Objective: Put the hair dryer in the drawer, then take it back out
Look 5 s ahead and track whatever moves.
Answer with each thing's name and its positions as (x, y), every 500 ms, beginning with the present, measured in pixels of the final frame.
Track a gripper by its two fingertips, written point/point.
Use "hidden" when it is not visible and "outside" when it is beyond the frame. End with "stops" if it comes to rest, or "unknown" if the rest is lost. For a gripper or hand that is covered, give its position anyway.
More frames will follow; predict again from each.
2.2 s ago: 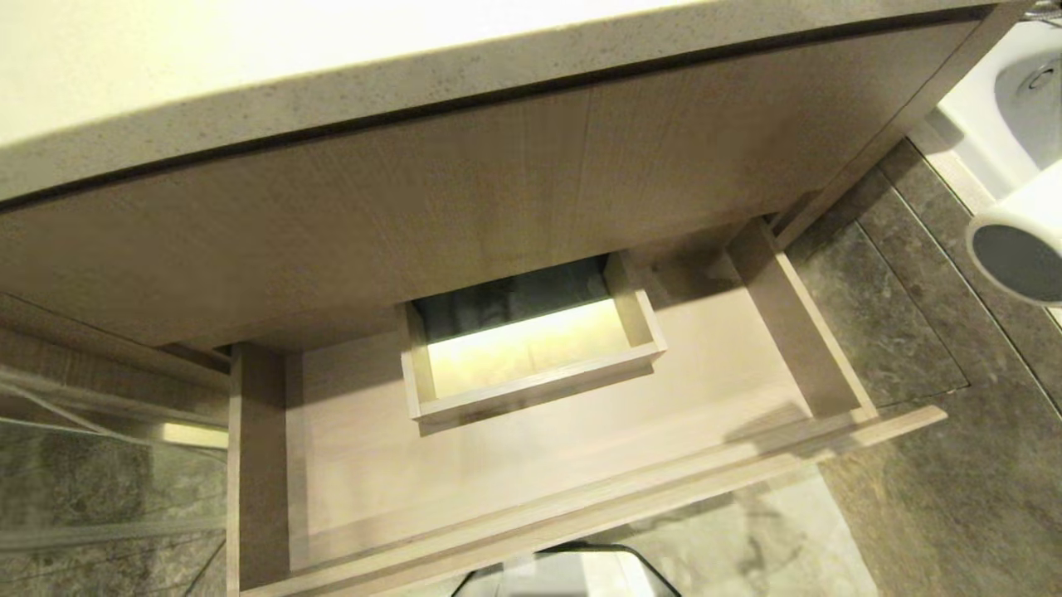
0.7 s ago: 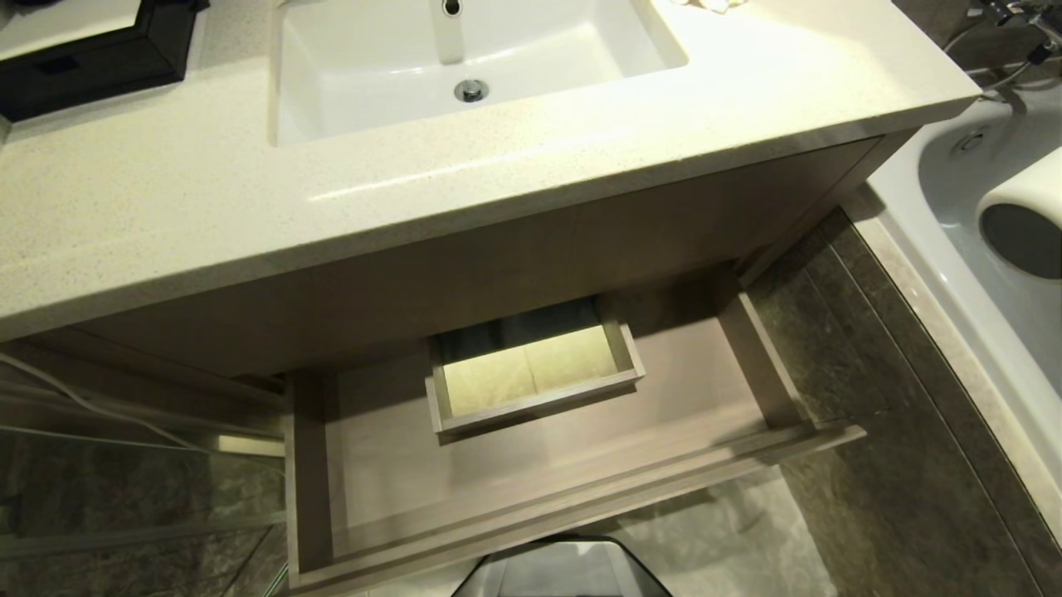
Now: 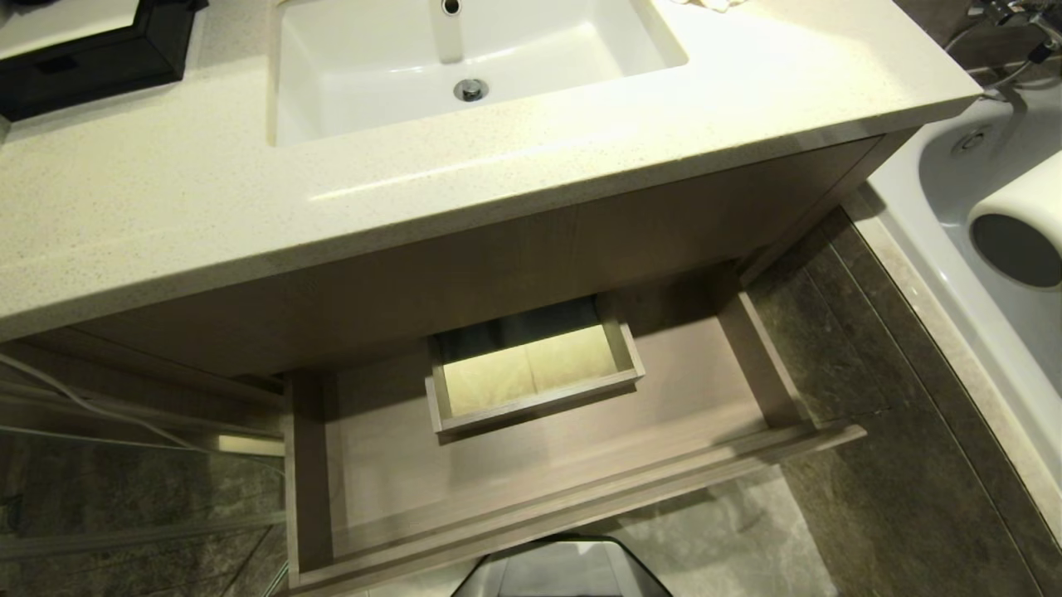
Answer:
white hair dryer: (1035, 229) (1034, 232) (1039, 207) (1029, 135) (959, 116) (899, 156) (889, 153) stops
wide wooden drawer: (544, 434) (547, 461) (551, 497) (551, 524) stops
robot's right gripper: outside outside outside outside (990, 130)/(1025, 104) (896, 123)/(897, 121) (873, 118)/(874, 117) (916, 107)/(917, 105) (955, 133)/(986, 95) (995, 202)/(1058, 133) (1044, 262)/outside

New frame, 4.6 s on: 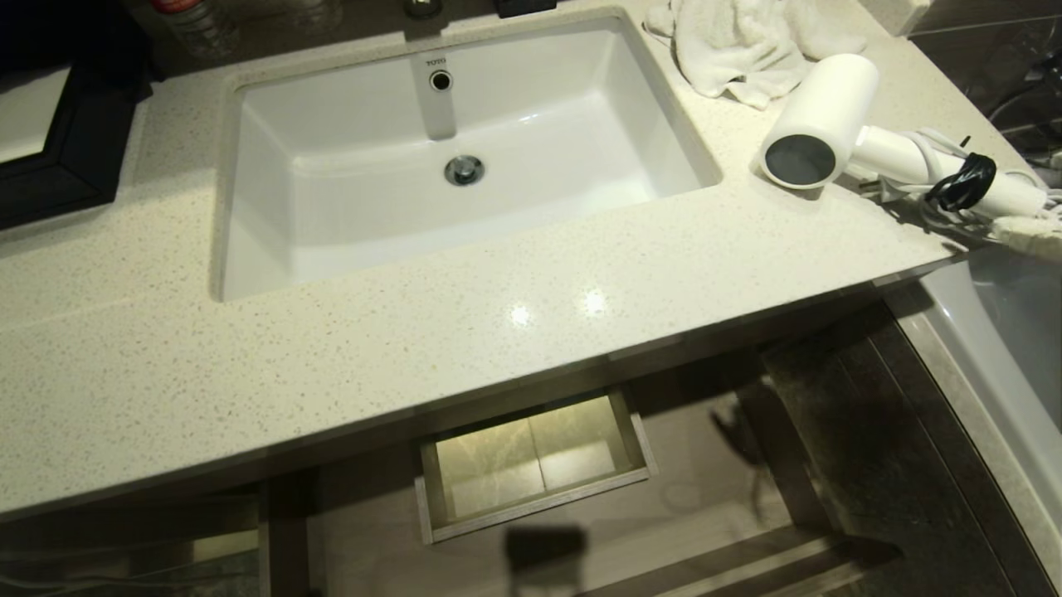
white hair dryer: (889, 153) (889, 153) (885, 144) (880, 135) (852, 91) (822, 46) (814, 13) hidden hidden hidden hidden
wide wooden drawer: (551, 524) (551, 524) (551, 518) (551, 511) (548, 477) (545, 442) (542, 412) (542, 398) stops
robot's right gripper: (1002, 227)/outside (1056, 265)/outside outside outside outside outside outside outside outside stops

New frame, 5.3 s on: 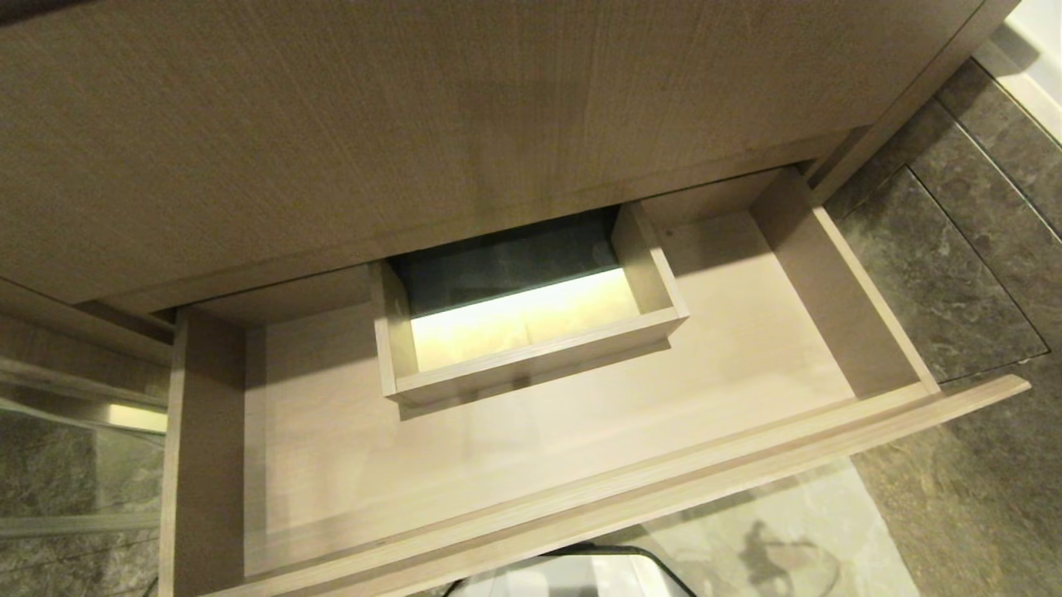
wide wooden drawer: (541, 400) (541, 407) (541, 415) (541, 415) (541, 415) (517, 326) (488, 220) (483, 199) stops
robot's right gripper: outside outside outside (1043, 533)/(1044, 531) (979, 484)/(980, 482) (927, 346)/(929, 345) (942, 288)/(944, 287) (973, 371)/(974, 369) outside outside outside

